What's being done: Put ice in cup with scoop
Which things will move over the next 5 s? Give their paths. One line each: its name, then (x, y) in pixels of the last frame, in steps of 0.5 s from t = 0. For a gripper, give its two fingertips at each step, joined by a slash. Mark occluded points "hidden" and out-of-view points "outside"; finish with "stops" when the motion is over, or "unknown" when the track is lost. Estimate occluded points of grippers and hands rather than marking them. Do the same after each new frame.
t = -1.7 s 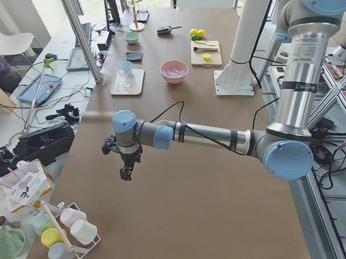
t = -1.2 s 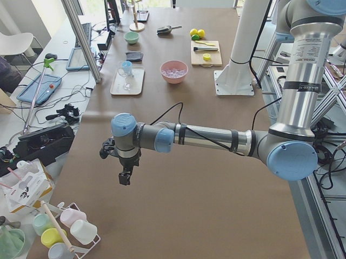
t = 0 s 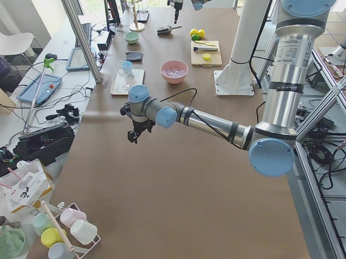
metal scoop: (167, 30) (167, 30) (167, 30) (167, 29) (167, 29) (163, 28) (159, 29) (165, 37) (173, 45) (177, 51) (177, 56)
robot's left gripper: (136, 143)/(149, 133) (146, 126)/(160, 120) (153, 112)/(167, 108) (164, 100)/(177, 98) (168, 93)/(180, 93) (170, 89)/(182, 89) (168, 86)/(180, 86) (167, 86)/(179, 86) stops
robot's right gripper: (176, 27)/(176, 22) (177, 32)/(177, 28) (178, 34)/(178, 31) (179, 34)/(179, 33) (179, 33)/(179, 31) (174, 29)/(173, 28) (171, 26)/(169, 25) (171, 30)/(169, 30) (178, 33)/(176, 32) (180, 36)/(178, 36) (179, 41)/(176, 41)

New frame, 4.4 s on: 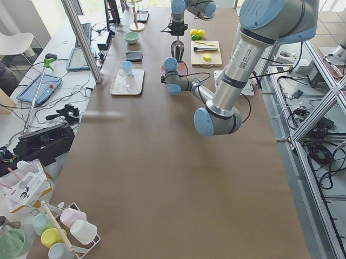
metal scoop: (177, 50) (177, 55) (175, 59) (173, 64) (172, 65) (172, 65) (171, 66) (169, 65) (168, 64) (165, 59) (163, 55)
ice cube: hidden hidden hidden (158, 74) (154, 78) (150, 83) (146, 87) stops
ice cube: hidden hidden hidden (159, 84) (158, 86) (157, 89) (156, 92) stops
robot's right gripper: (180, 35)/(178, 35) (179, 39)/(177, 39) (178, 46)/(175, 46) (176, 50)/(174, 50) (178, 51)/(175, 51) (177, 55)/(175, 54) (177, 58)/(174, 58) (175, 59)/(173, 58) (176, 57)/(173, 56) (176, 55)/(174, 55) (175, 52)/(173, 52)

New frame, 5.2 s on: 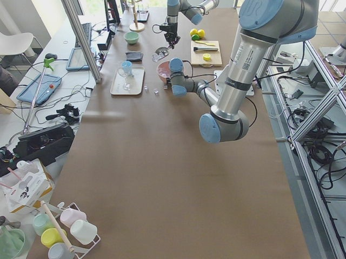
metal scoop: (162, 53) (152, 52) (143, 51) (134, 50) (136, 51) (136, 52) (136, 52) (135, 51) (135, 51) (134, 50) (139, 41)
robot's left gripper: (171, 85)/(183, 84) (169, 86)/(181, 84) (165, 93)/(176, 86) (151, 106)/(161, 96) (129, 132)/(139, 120) (124, 152)/(133, 138) (127, 164)/(134, 148) (131, 176)/(136, 158) (134, 185)/(139, 167) (136, 191)/(140, 172) (135, 192)/(139, 172)
robot's right gripper: (174, 51)/(172, 50) (166, 47)/(165, 47) (154, 46)/(153, 45) (150, 49)/(148, 48) (151, 48)/(150, 47) (152, 47)/(150, 46) (151, 47)/(149, 46) (150, 46)/(148, 45) (149, 43)/(148, 42) stops

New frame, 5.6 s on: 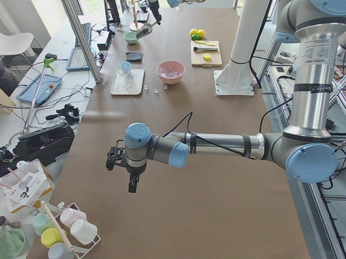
metal scoop: (145, 30) (157, 24) (164, 23) (165, 29) (165, 35) stops
robot's left gripper: (133, 190)/(138, 171) (133, 189)/(137, 170) (132, 187)/(137, 168) (133, 185)/(137, 167) (132, 185)/(137, 166) (132, 184)/(137, 166) (132, 183)/(137, 165) stops
robot's right gripper: (161, 28)/(159, 26) (173, 23)/(173, 22) (177, 27)/(177, 26) (178, 34)/(178, 33) (178, 36)/(177, 35) (179, 33)/(178, 30) (178, 21)/(177, 17) (179, 13)/(178, 9) stops

